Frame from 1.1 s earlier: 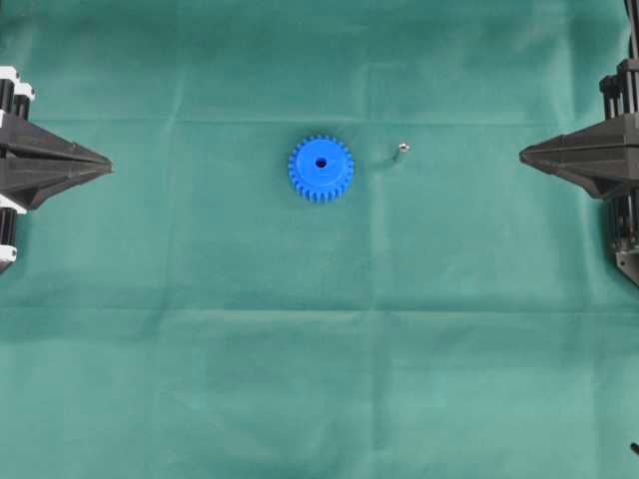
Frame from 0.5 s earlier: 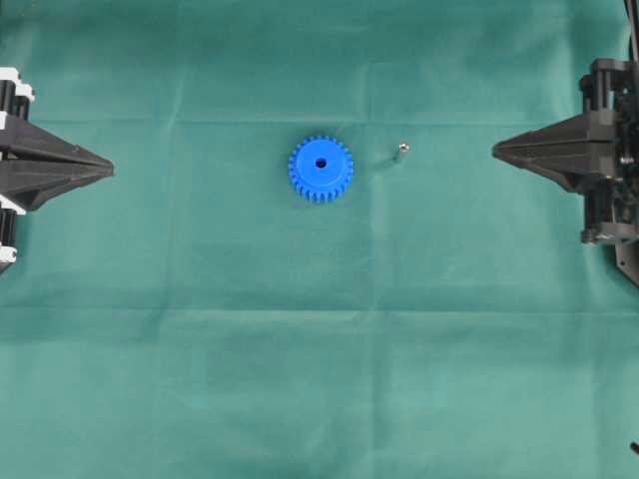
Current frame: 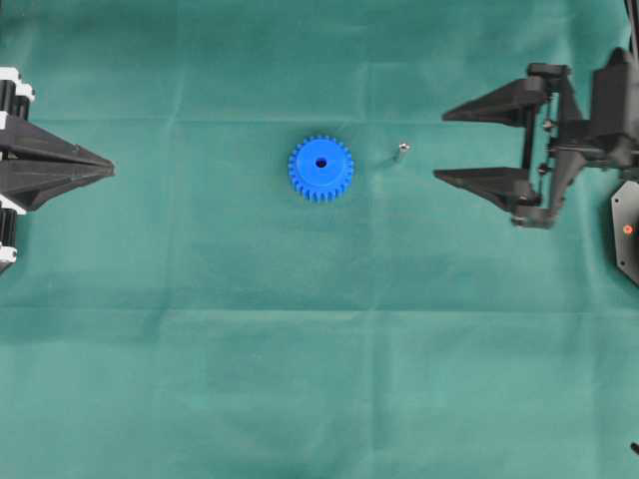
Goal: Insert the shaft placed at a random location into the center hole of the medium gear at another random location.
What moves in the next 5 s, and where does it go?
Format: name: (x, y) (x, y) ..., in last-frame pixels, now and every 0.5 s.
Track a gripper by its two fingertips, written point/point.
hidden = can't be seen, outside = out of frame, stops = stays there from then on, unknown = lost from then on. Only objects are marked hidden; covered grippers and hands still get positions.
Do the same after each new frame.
small metal shaft: (401, 153) (401, 153) (401, 153) (402, 152) (403, 146) (405, 139) (405, 132) (383, 134) (343, 142) (325, 146) (320, 147)
robot's right gripper: (430, 173)/(438, 110) (395, 172)/(407, 119) (387, 172)/(400, 124) (391, 156)/(399, 130) (395, 145)/(398, 137) (398, 133)/(400, 124) (401, 127)/(404, 118) (377, 131)/(379, 123) (325, 138)/(327, 129) (311, 142)/(313, 133) (307, 142)/(309, 133)

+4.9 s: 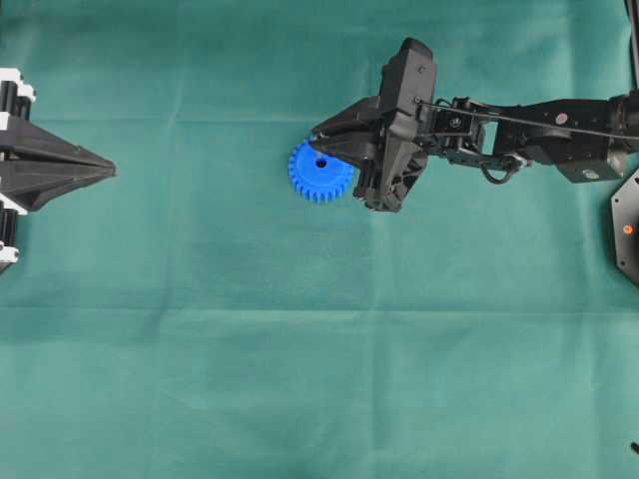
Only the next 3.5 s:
small metal shaft: (319, 146) (320, 151) (321, 156) stops
robot's right gripper: (307, 142)/(309, 133) (307, 146)/(310, 137) (307, 154)/(309, 145) (308, 160)/(310, 151) (309, 160)/(311, 152) (302, 185)/(314, 132) (300, 163)/(312, 109) (314, 164)/(326, 109)

